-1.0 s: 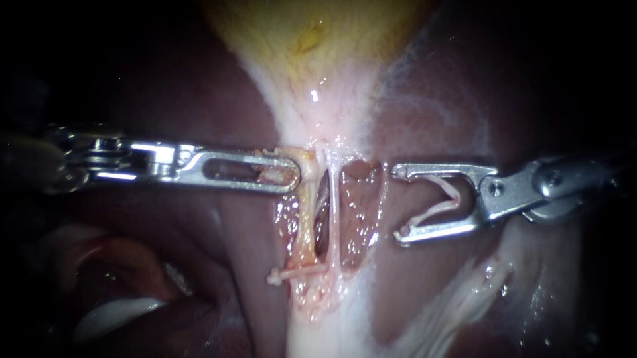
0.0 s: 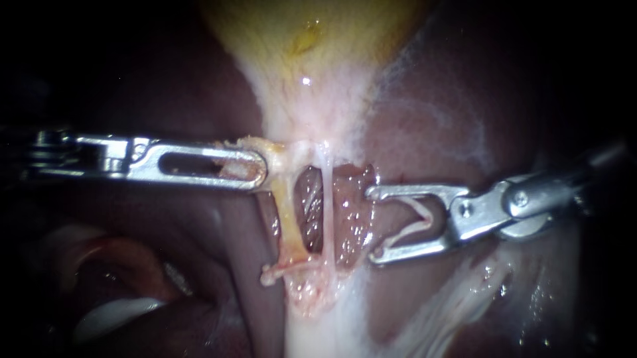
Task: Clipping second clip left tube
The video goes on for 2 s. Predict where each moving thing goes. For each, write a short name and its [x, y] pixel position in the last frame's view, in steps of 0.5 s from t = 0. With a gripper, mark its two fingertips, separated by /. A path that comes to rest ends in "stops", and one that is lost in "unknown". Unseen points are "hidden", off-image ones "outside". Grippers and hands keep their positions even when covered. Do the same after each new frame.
white surgical clip: [404, 223] [346, 243] [324, 249] [311, 251] [298, 254]
right gripper: [367, 192]/[371, 258] [312, 216]/[313, 277] [290, 229]/[290, 276] [276, 239]/[276, 271] [262, 249]/[263, 266]

